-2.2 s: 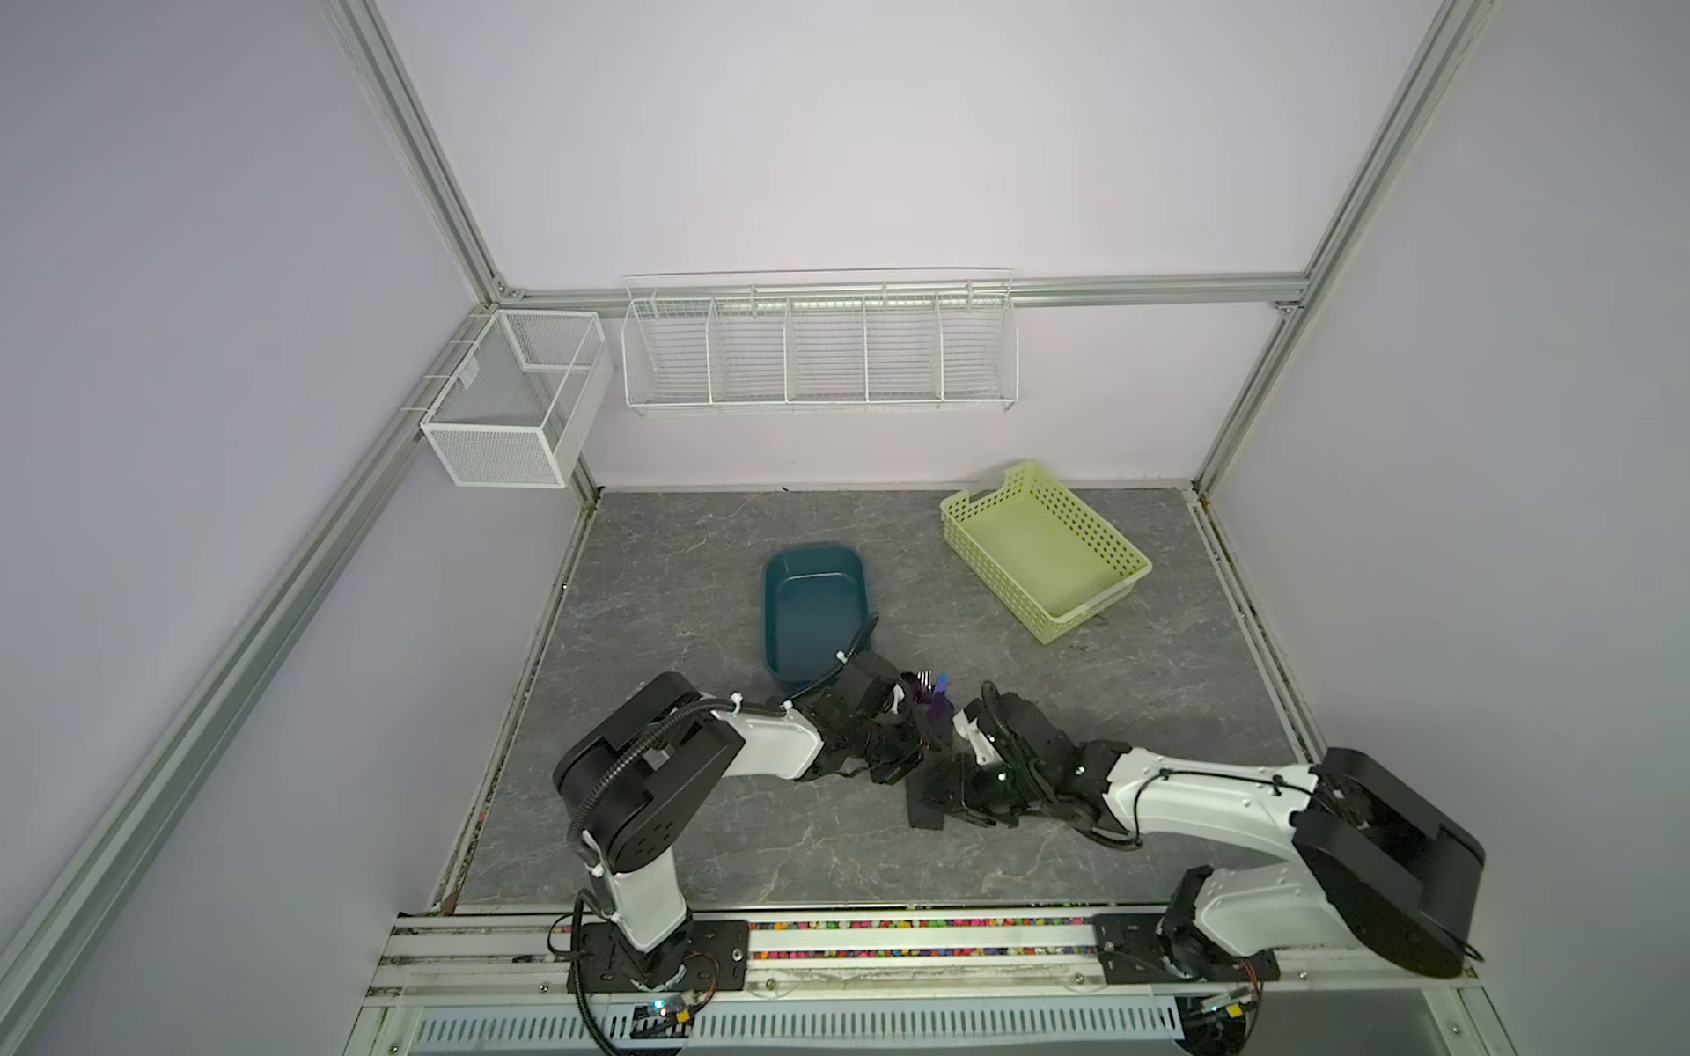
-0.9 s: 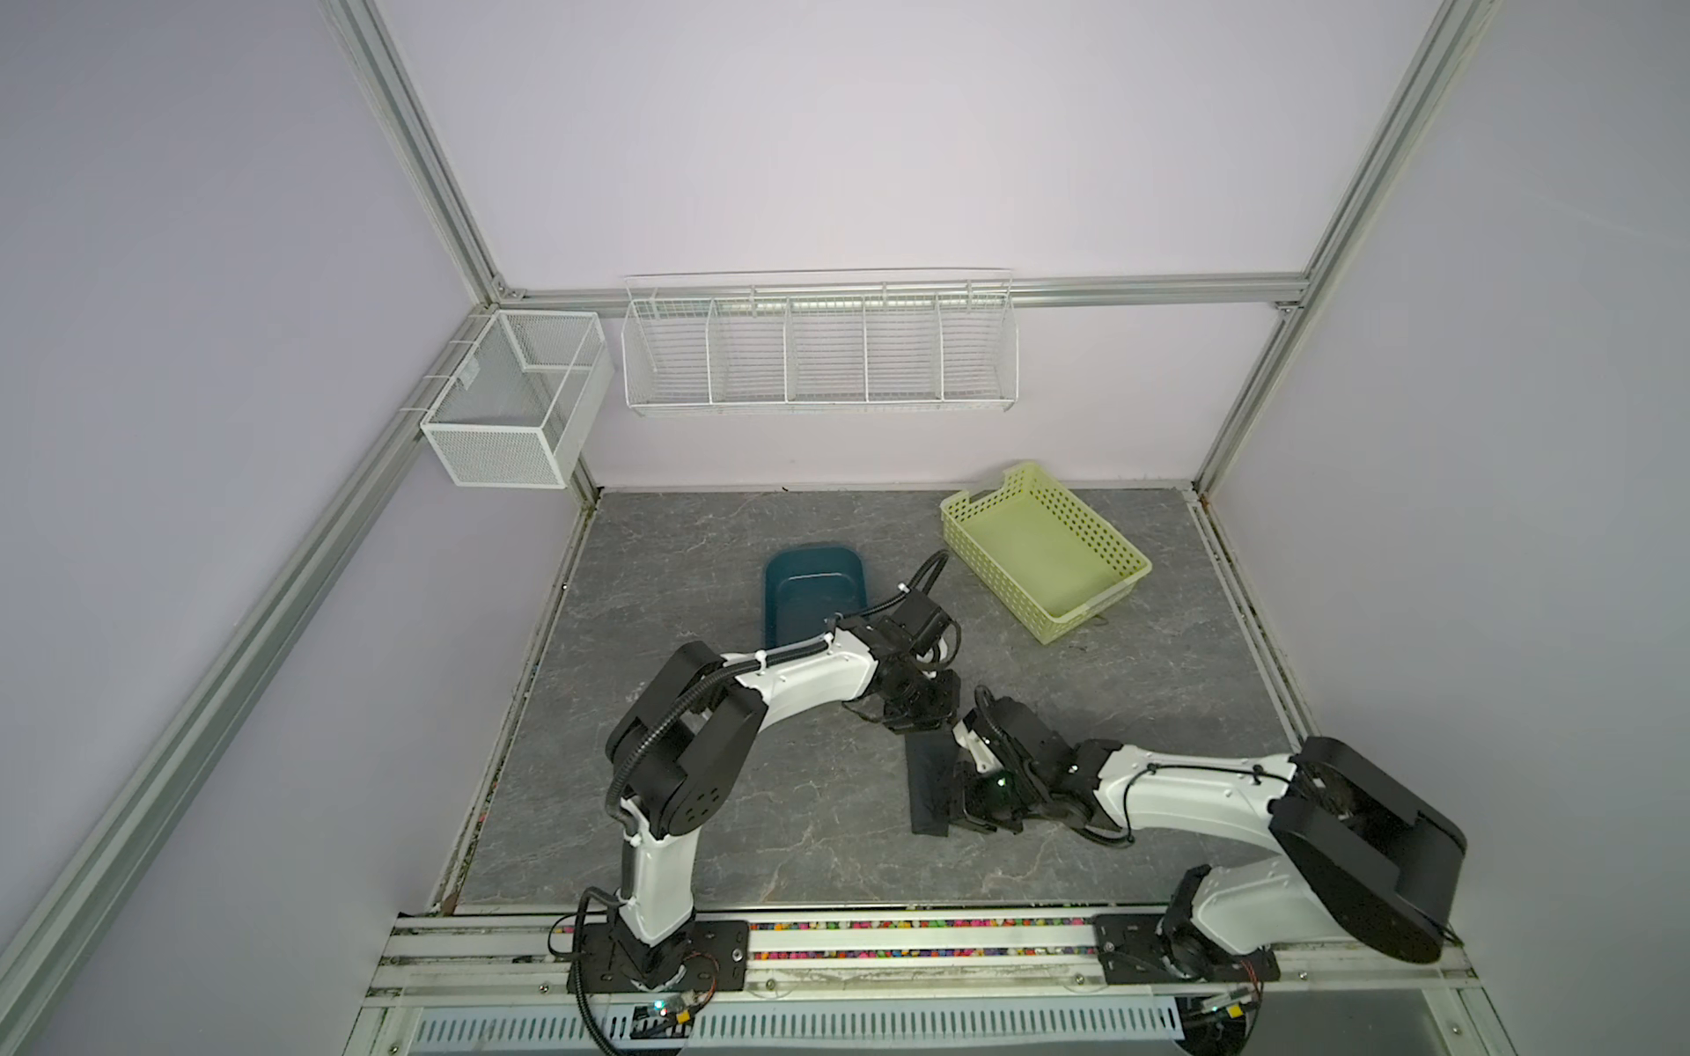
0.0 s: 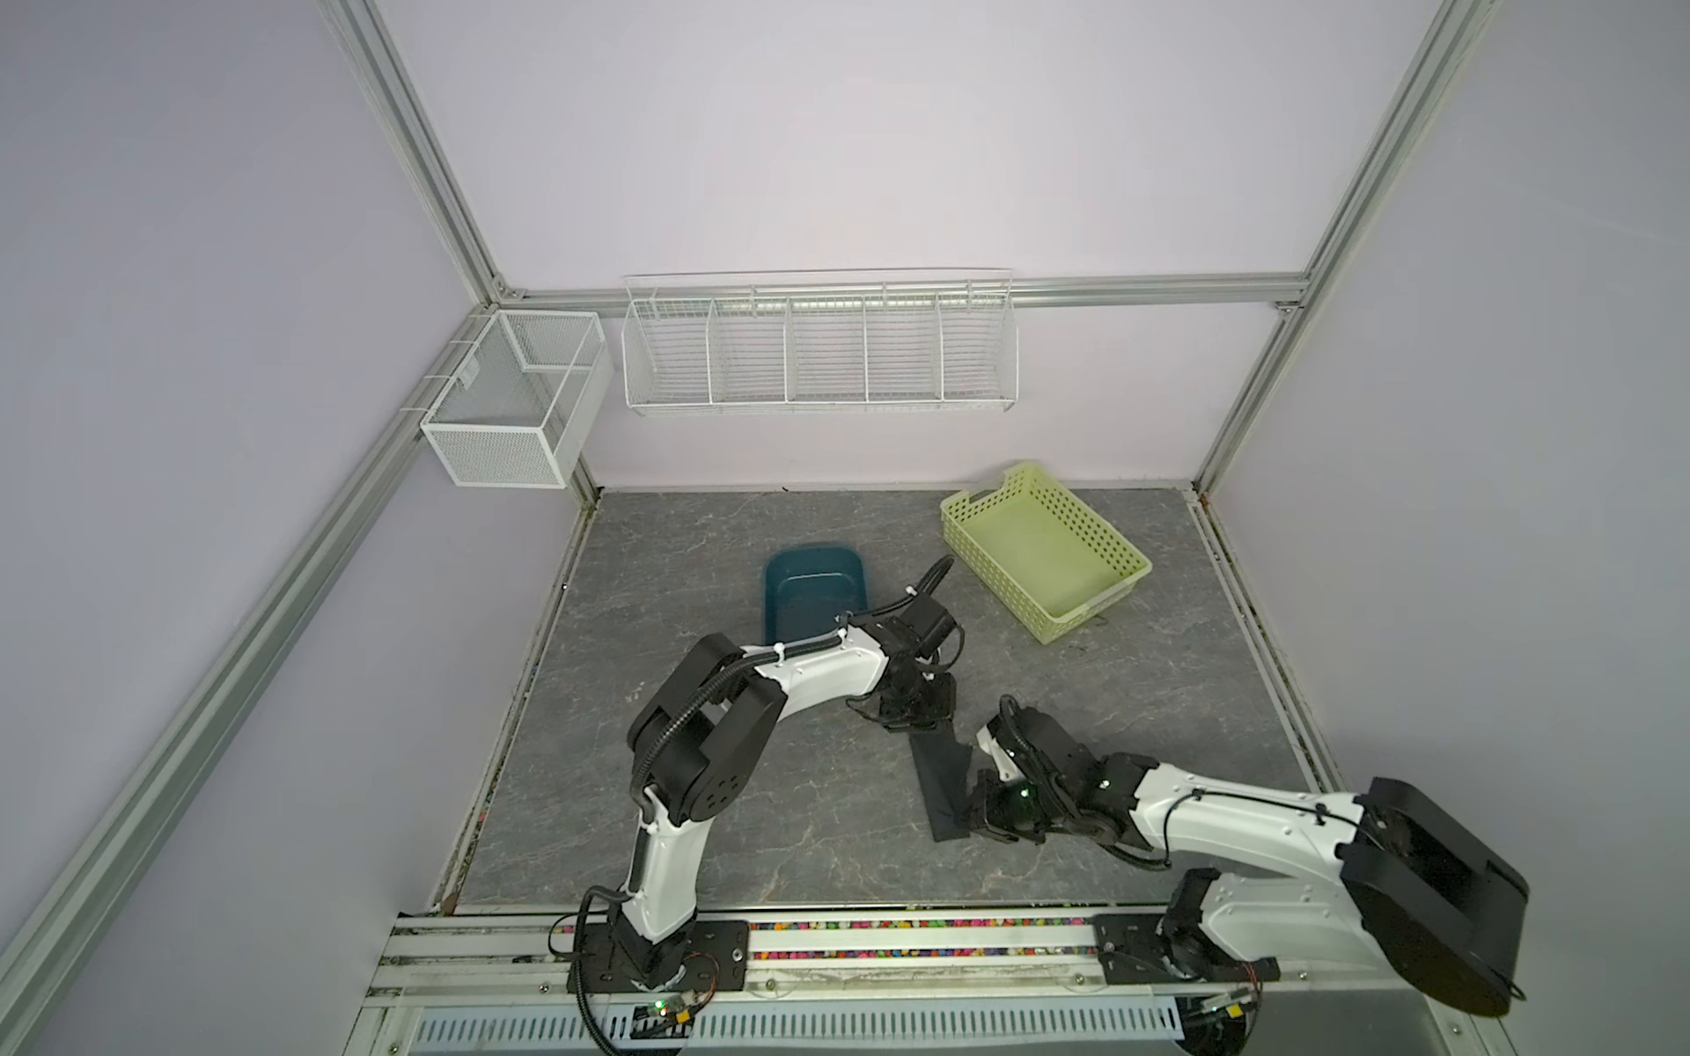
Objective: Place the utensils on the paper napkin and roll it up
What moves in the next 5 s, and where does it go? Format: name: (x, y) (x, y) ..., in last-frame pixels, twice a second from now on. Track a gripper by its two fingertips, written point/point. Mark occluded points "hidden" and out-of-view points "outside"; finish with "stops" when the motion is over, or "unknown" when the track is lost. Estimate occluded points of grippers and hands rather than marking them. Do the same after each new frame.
left gripper: (940, 723)/(924, 729) (940, 723)/(924, 729) (941, 721)/(925, 727) (942, 717)/(926, 725) (938, 748)/(925, 759) (940, 763)/(927, 774) (940, 763)/(927, 774) (940, 763)/(927, 774) (941, 763)/(928, 774) (955, 742)/(940, 751) (965, 721)/(950, 729)

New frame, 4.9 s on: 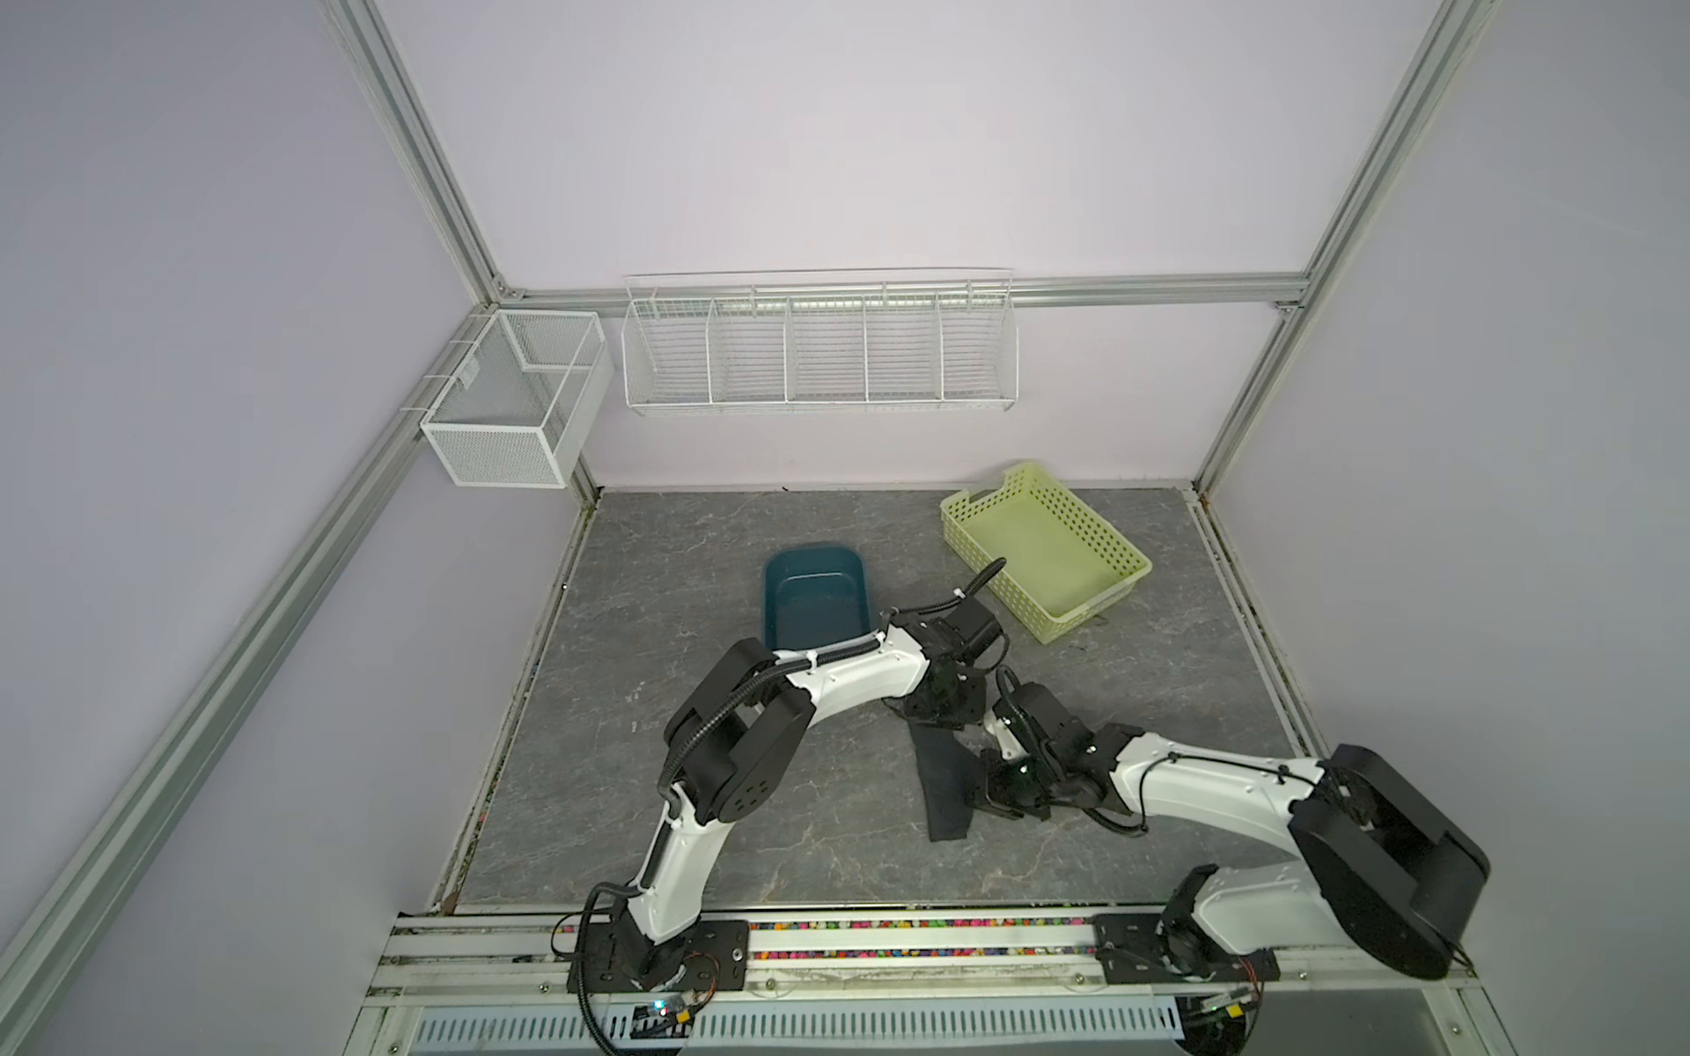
left gripper: (967, 721)/(951, 729) (961, 723)/(945, 731) (958, 723)/(942, 731) (955, 729)/(939, 737) (949, 760)/(933, 767) (950, 766)/(934, 774) (951, 766)/(935, 774) (951, 766)/(935, 774) (951, 766)/(935, 774) (951, 766)/(935, 774) (931, 760)/(919, 770)

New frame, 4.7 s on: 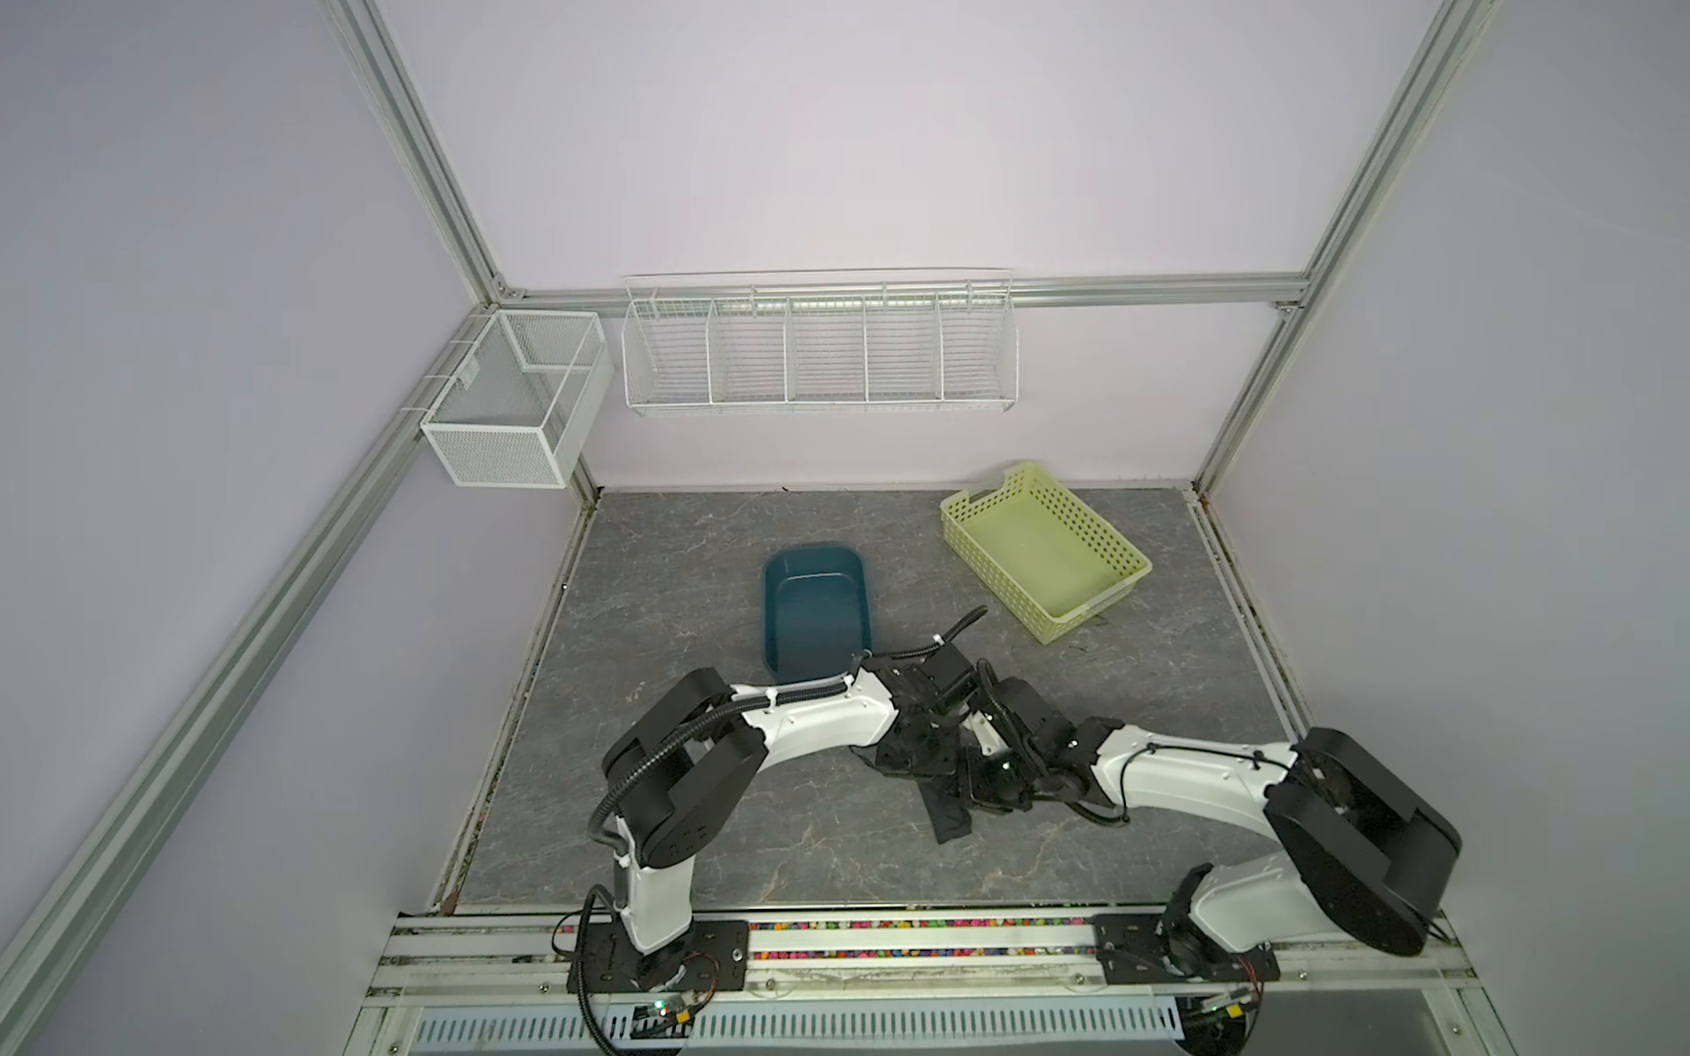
dark gray paper napkin: (937, 771) (932, 771) (931, 768) (932, 766) (928, 761) (925, 754) (926, 755) (929, 757) (932, 760) (935, 758) (937, 710)
shiny purple spoon: hidden (924, 747) (926, 746) (927, 744) (925, 740) (922, 735) (924, 735) (928, 736) (931, 736) (937, 734) (940, 681)
shiny purple fork: hidden (924, 747) (926, 746) (927, 744) (925, 740) (922, 735) (924, 735) (928, 736) (931, 736) (937, 734) (940, 681)
shiny purple knife: hidden (932, 750) (934, 748) (937, 747) (935, 743) (933, 738) (935, 739) (938, 741) (942, 744) (945, 739) (945, 686)
left gripper: (951, 766)/(935, 774) (919, 756)/(908, 768) (907, 763)/(901, 780) (914, 765)/(905, 791) (925, 759)/(912, 790) (927, 756)/(916, 785) (929, 751)/(921, 777) (932, 746)/(926, 768) (934, 740)/(931, 759) (940, 747)/(937, 755) (940, 699)/(937, 705)
right gripper: (961, 779)/(964, 797) (957, 781)/(958, 799) (957, 780)/(957, 798) (955, 775)/(957, 795) (943, 774)/(947, 790) (932, 774)/(937, 785) (931, 775)/(936, 785) (933, 777)/(938, 787) (934, 778)/(940, 789) (935, 779)/(940, 789) (948, 742)/(953, 758)

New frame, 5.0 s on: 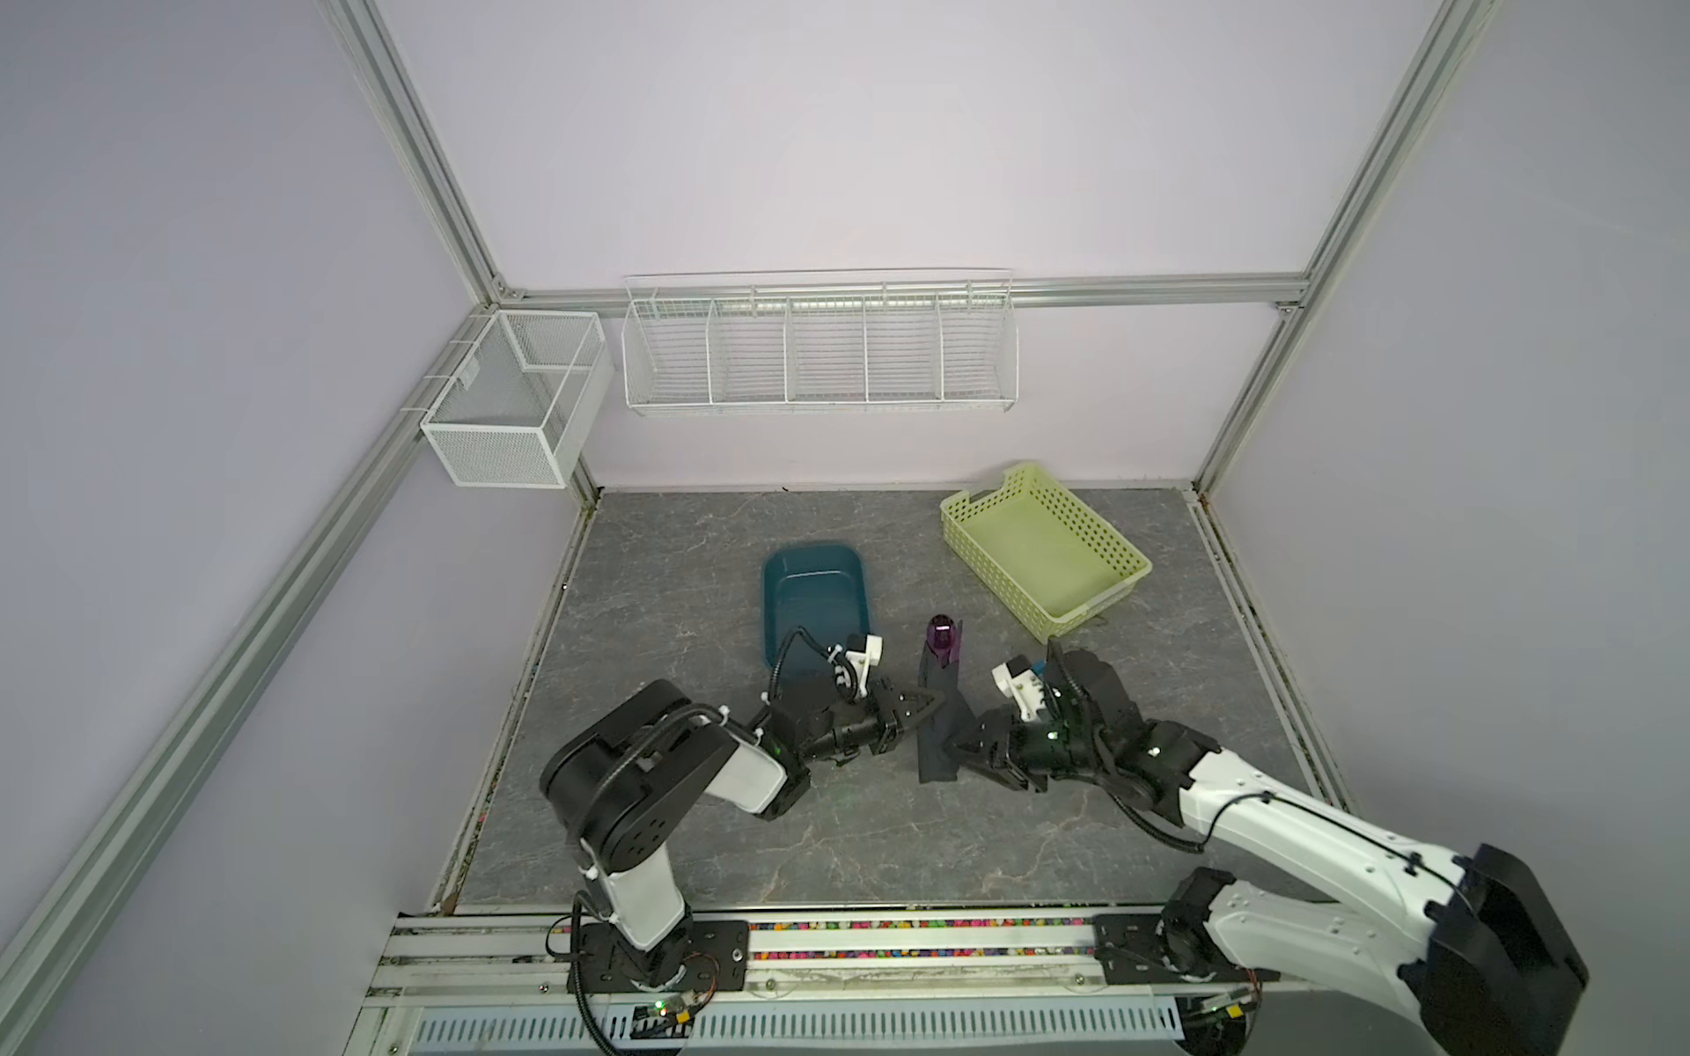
dark gray paper napkin: (937, 710) (953, 626) (940, 614) (938, 607) (930, 605) (931, 608) (932, 612) (932, 615) (930, 634) (938, 643) (943, 649)
shiny purple spoon: (940, 681) (943, 578) (928, 558) (913, 552) (908, 554) (902, 570) (896, 586) (895, 591) (902, 598) (912, 606) (916, 612)
shiny purple fork: (940, 681) (943, 578) (928, 555) (913, 549) (907, 551) (898, 567) (889, 583) (889, 586) (898, 592) (909, 600) (914, 607)
shiny purple knife: (945, 686) (948, 581) (938, 557) (928, 546) (921, 548) (919, 562) (917, 575) (916, 578) (923, 587) (933, 595) (937, 602)
left gripper: (940, 700)/(937, 705) (948, 597)/(948, 602) (935, 582)/(935, 588) (923, 576)/(923, 583) (920, 577)/(920, 582) (925, 587)/(925, 594) (931, 597)/(931, 605) (941, 599)/(941, 607) (949, 606)/(949, 611) (957, 616)/(957, 621) (960, 622)/(960, 627)
right gripper: (948, 742)/(953, 758) (996, 702)/(998, 710) (1011, 653)/(992, 681) (965, 657)/(930, 685) (914, 658)/(909, 666) (915, 665)/(911, 672) (916, 672)/(913, 677) (916, 671)/(912, 678) (956, 652)/(953, 657) (977, 645)/(974, 652) (986, 647)/(984, 655)

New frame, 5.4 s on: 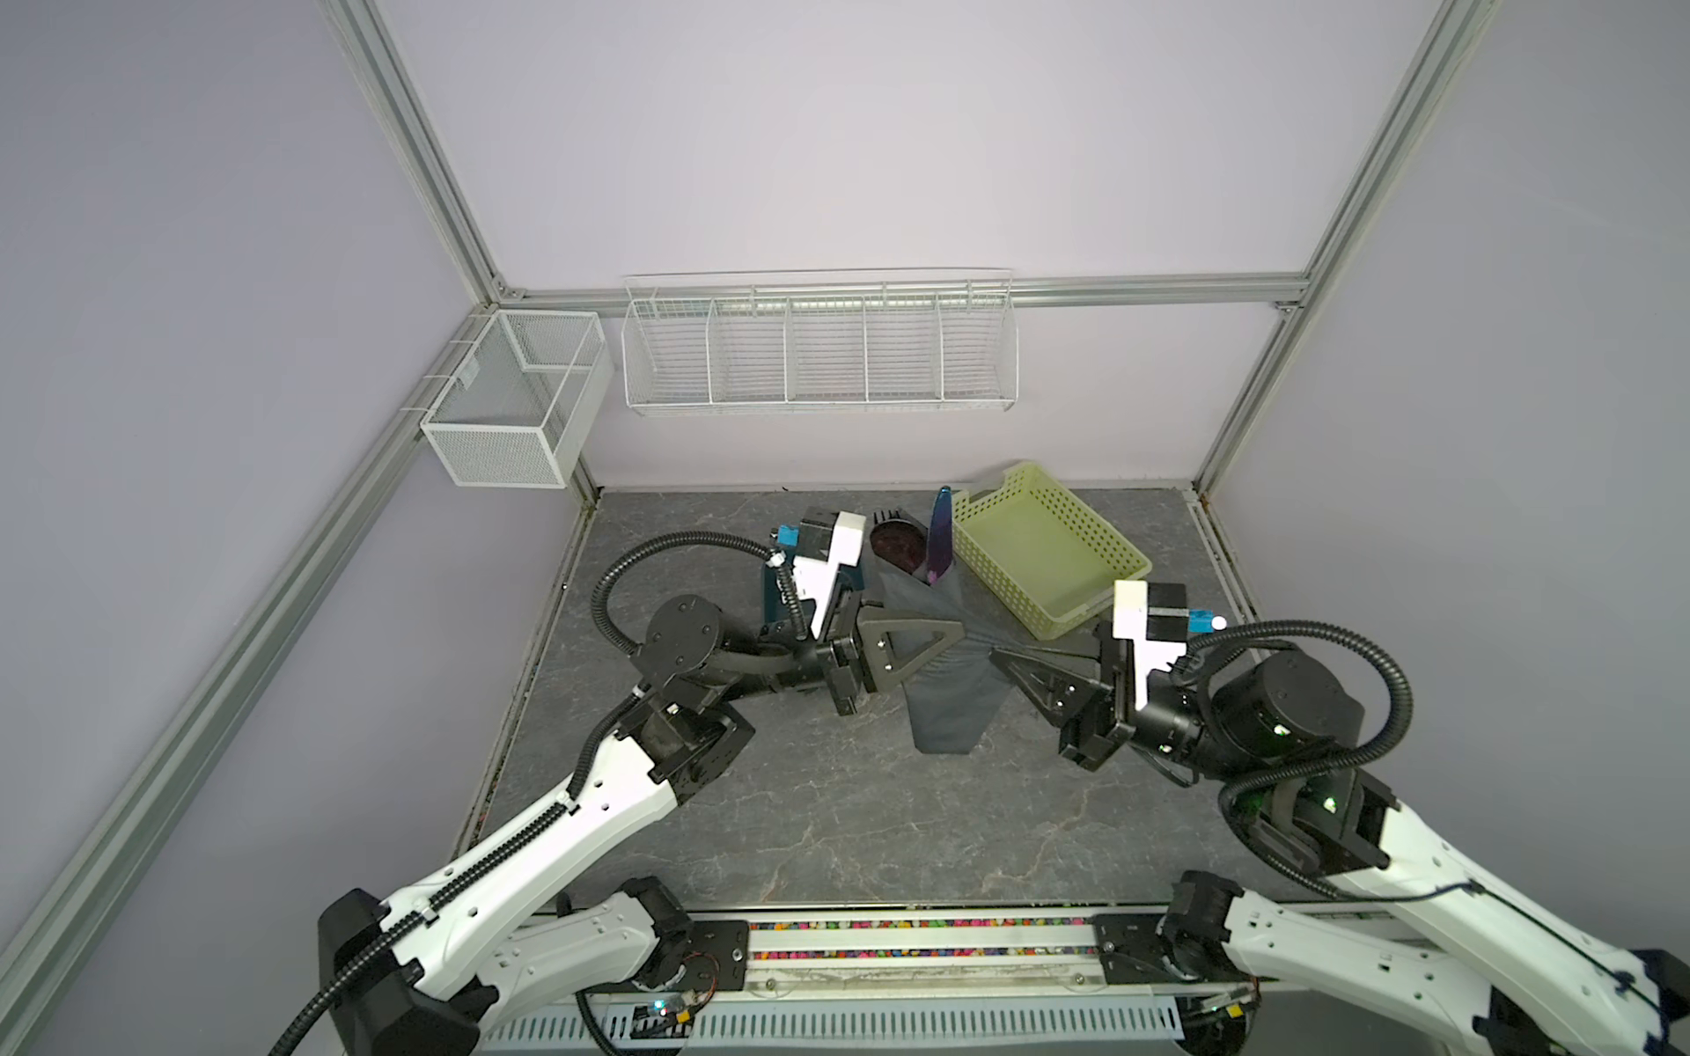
right gripper: (993, 649)/(990, 657) (1001, 648)/(998, 657) (1029, 631)/(1020, 659) (1003, 626)/(995, 668) (974, 628)/(965, 673) (972, 639)/(956, 680) (975, 663)/(958, 695) (999, 686)/(987, 707) (1012, 704)/(1005, 724) (984, 672)/(976, 703) (971, 658)/(954, 697)

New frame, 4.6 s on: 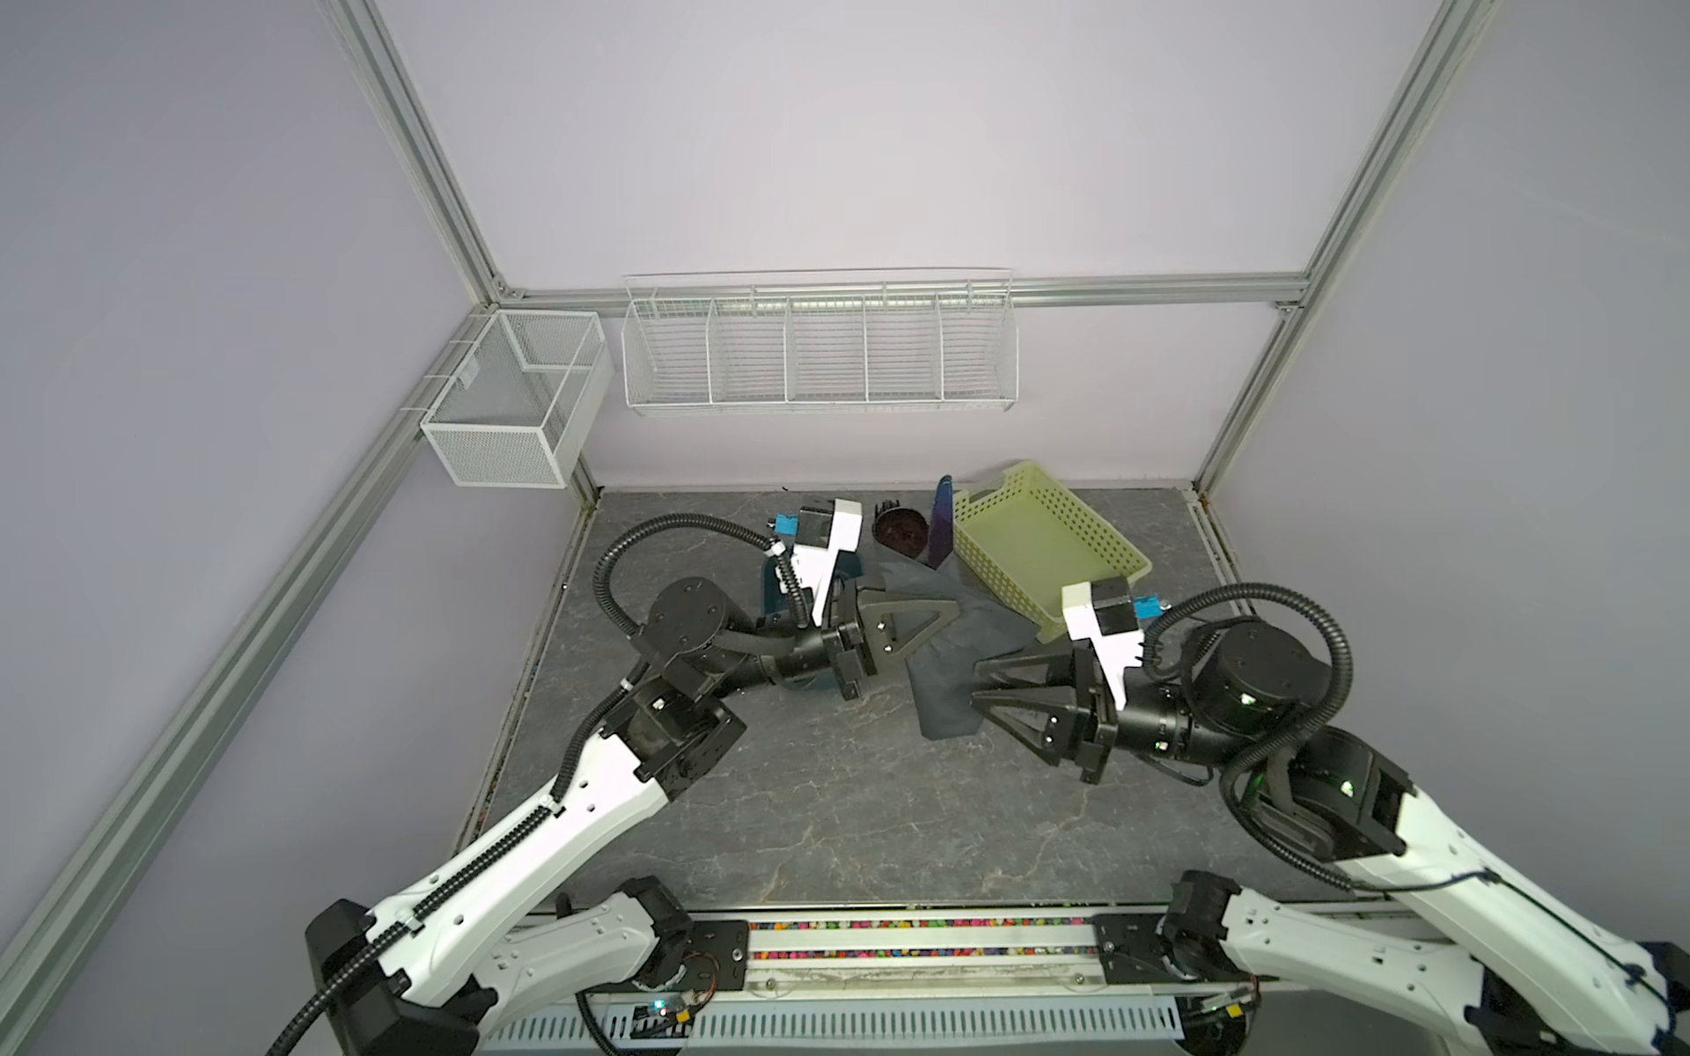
shiny purple spoon: (922, 605) (922, 605) (922, 601) (920, 599) (920, 602) (936, 600) (948, 595) (951, 599) (961, 603) stops
shiny purple fork: (916, 602) (916, 602) (916, 599) (916, 597) (916, 598) (931, 594) (944, 590) (945, 594) (957, 597) stops
shiny purple knife: (943, 597) (943, 594) (943, 591) (942, 589) (941, 590) (959, 590) (973, 589) (977, 594) (989, 599) stops
left gripper: (959, 605)/(959, 612) (961, 602)/(961, 610) (963, 600)/(963, 608) (963, 600)/(963, 608) (961, 603)/(961, 611) (959, 614)/(941, 599) (976, 652)/(939, 614) (996, 678)/(961, 644) (996, 664)/(958, 631) (996, 656)/(963, 630) (997, 660)/(980, 647)
right gripper: (977, 663)/(969, 697) (969, 657)/(951, 697) (969, 651)/(941, 694) (969, 646)/(932, 692) (965, 652)/(929, 689) (971, 661)/(939, 685) (977, 664)/(948, 685) stops

